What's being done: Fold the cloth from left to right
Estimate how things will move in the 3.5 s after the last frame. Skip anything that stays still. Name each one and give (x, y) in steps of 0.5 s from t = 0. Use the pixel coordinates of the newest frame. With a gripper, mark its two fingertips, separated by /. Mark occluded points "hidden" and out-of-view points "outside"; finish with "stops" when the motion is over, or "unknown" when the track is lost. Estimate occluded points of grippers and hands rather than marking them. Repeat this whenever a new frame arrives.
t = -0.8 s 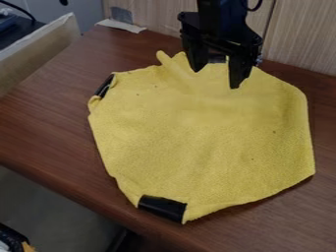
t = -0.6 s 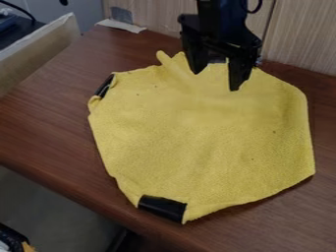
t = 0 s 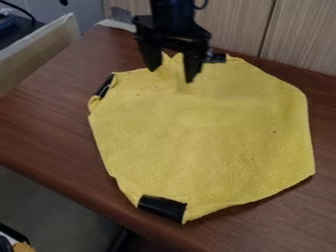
yellow cloth with black tape: (202, 132) (202, 132) (201, 132) (202, 132) (210, 132) (220, 134) (227, 135) (231, 137)
black robot gripper: (152, 71)/(189, 83) (105, 77)/(141, 84) (89, 89)/(119, 92) (98, 95)/(112, 96) (129, 84)/(138, 85) (162, 69)/(170, 70) (197, 76)/(205, 77) (234, 113)/(241, 115)

